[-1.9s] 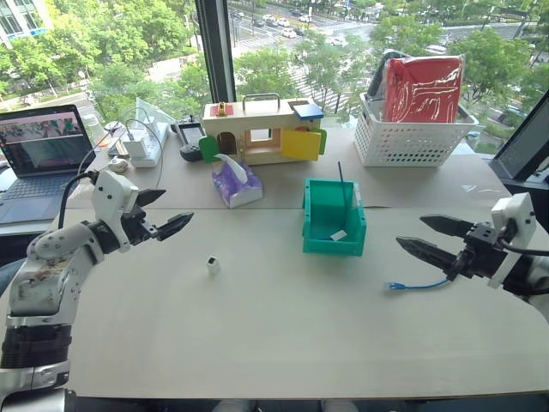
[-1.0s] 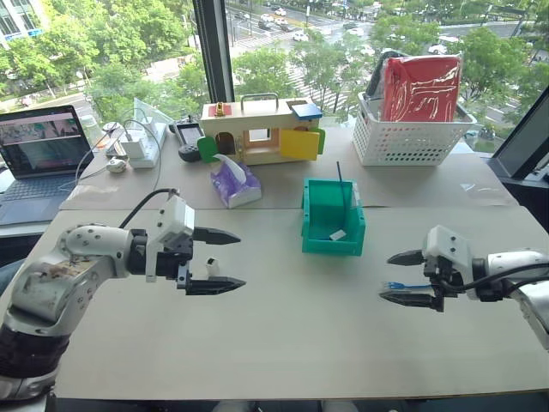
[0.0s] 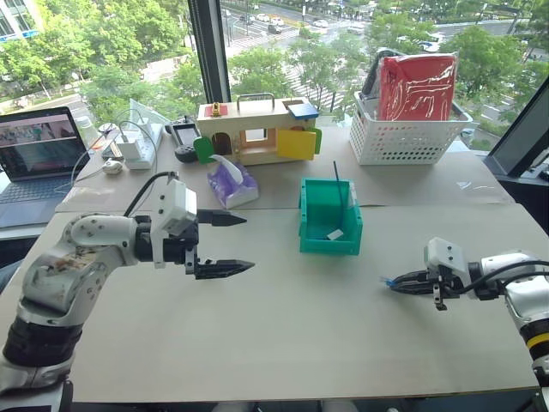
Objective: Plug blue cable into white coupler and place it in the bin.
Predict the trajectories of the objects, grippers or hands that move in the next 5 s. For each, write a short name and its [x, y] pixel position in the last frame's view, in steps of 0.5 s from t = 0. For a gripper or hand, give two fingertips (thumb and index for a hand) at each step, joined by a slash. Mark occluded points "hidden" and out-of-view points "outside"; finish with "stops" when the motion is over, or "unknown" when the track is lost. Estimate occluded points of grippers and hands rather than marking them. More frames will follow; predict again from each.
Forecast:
blue ethernet cable: [429, 282] [372, 272] [335, 291] [330, 290] [329, 290] [329, 290] [333, 296] [379, 217] [388, 104] [416, 96] [420, 96]
left gripper: [247, 221]/[256, 264] [226, 230]/[233, 272] [240, 244]/[247, 285] [266, 250]/[268, 291] [287, 276]/[282, 315] [292, 285]/[288, 323] [289, 295]/[288, 306] [328, 237]/[329, 243] [347, 156]/[350, 162] [362, 154]/[366, 161] [364, 154]/[367, 162]
right gripper: [391, 282]/[389, 288] [331, 271]/[331, 276] [294, 290]/[294, 300] [287, 276]/[284, 308] [313, 245]/[304, 283] [330, 236]/[317, 272] [335, 234]/[320, 270] [386, 156]/[365, 191] [407, 132]/[381, 149] [367, 150]/[364, 156] [366, 150]/[363, 155]

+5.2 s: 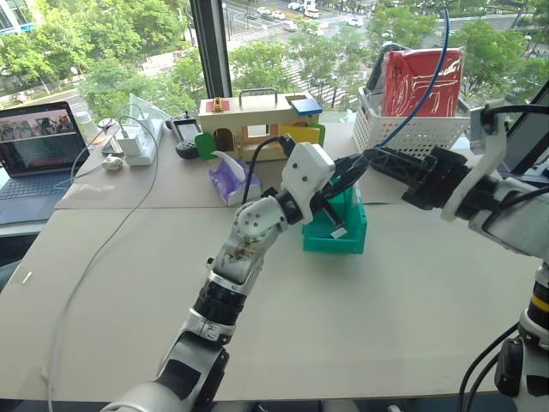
blue ethernet cable: [422, 96] [420, 93] [422, 99] [381, 110] [332, 121] [336, 122] [341, 120] [345, 115] [344, 109] [346, 107] [349, 104]
white coupler: [213, 266] [213, 266] hidden hidden [206, 268] [206, 268] [206, 268] [205, 270] [260, 268] [267, 277] [274, 283]
left gripper: [365, 154]/[368, 162] [367, 157]/[371, 165] [355, 149]/[378, 173] [287, 183]/[306, 218] [214, 224]/[227, 255] [208, 254]/[214, 287] [214, 257]/[218, 277] [212, 265]/[215, 276] [267, 264]/[272, 276] [272, 272]/[280, 286] [274, 272]/[287, 299]
right gripper: [365, 149]/[363, 154] [368, 150]/[365, 154] [371, 151]/[368, 155] [355, 175]/[352, 179] [334, 204]/[332, 209] [337, 207]/[335, 211] [342, 203]/[340, 207] [345, 197]/[342, 202] [343, 193]/[341, 197] [345, 190]/[343, 194] [347, 188]/[345, 192]

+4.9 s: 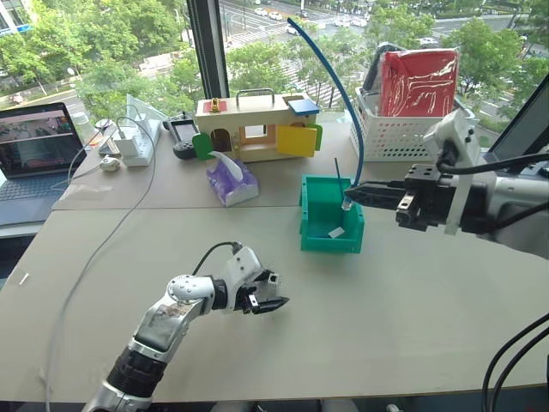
blue ethernet cable: [347, 106] [355, 98] [357, 98] [358, 98] [359, 98] [352, 127] [336, 168] [330, 194] [333, 215] [333, 217] [332, 221]
white coupler: [274, 282] [274, 287] [273, 284] [273, 281] [272, 278] [293, 283] [307, 280] [310, 280] stops
left gripper: [274, 273]/[290, 299] [272, 268]/[275, 299] [273, 270]/[278, 294] [275, 271]/[281, 290] [276, 275]/[282, 286] [297, 279]/[304, 290] [310, 277]/[317, 288] [312, 277]/[319, 289] stops
right gripper: [346, 189]/[344, 193] [351, 185]/[348, 189] [352, 184]/[349, 188] [353, 183]/[351, 188] [354, 183]/[352, 187] [343, 196]/[341, 200] [327, 222]/[323, 227] [323, 244]/[318, 248] [322, 258]/[317, 262] [318, 260]/[314, 264] [316, 263]/[312, 266]

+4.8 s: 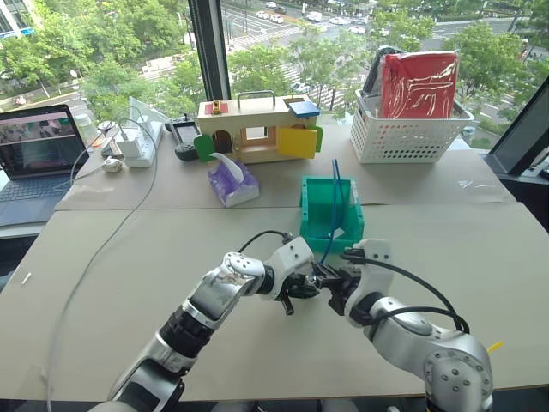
blue ethernet cable: [333, 221] [332, 221] [331, 222] [332, 221] [328, 221] [325, 221] [324, 221] [322, 223] [319, 222] stops
right gripper: [317, 263]/[312, 266] [316, 264]/[311, 267] [317, 264]/[313, 267] [319, 262]/[315, 266] [320, 263]/[316, 267] [320, 265]/[315, 268] [320, 266]/[315, 269] [322, 267]/[314, 272] [329, 266]/[313, 277] [332, 267]/[311, 280] [321, 268]/[308, 273]
human hand on the left: outside outside outside [2, 265]/[5, 258] [2, 266]/[5, 259] [1, 266]/[4, 260] [2, 263]/[6, 256] [3, 248]/[8, 241] [2, 230]/[6, 223] [1, 214]/[4, 206] [1, 220]/[5, 214]
human hand on the right: outside outside outside outside outside outside outside outside outside [18, 208]/[30, 194] [43, 207]/[57, 193]

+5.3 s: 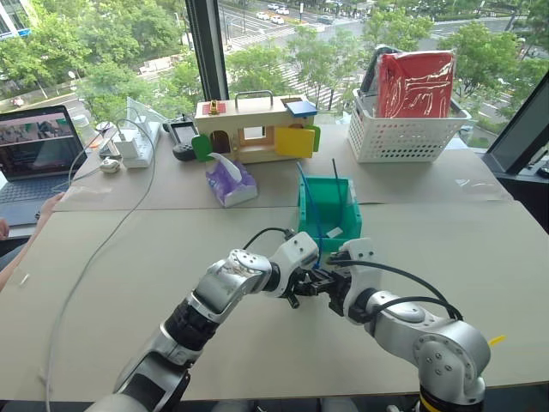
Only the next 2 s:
blue ethernet cable: [317, 220] [321, 213] [353, 173] [338, 164] [313, 182]
white coupler: hidden [312, 276] [332, 241] [332, 218] [324, 223]
left gripper: [315, 273]/[324, 290] [298, 263]/[313, 296] [266, 253]/[278, 284] [255, 254]/[273, 282] [234, 253]/[256, 277]
right gripper: [316, 269]/[310, 273] [314, 262]/[309, 267] [338, 225]/[332, 230] [334, 200]/[329, 205] [313, 193]/[308, 199]
human hand on the left: [3, 238]/[8, 231] [4, 243]/[10, 238] [4, 243]/[11, 238] [1, 248]/[5, 243] [1, 248]/[5, 244]
human hand on the right: [44, 207]/[63, 194] [40, 208]/[60, 197] [37, 214]/[52, 205] [33, 217]/[46, 209] [33, 217]/[46, 209]

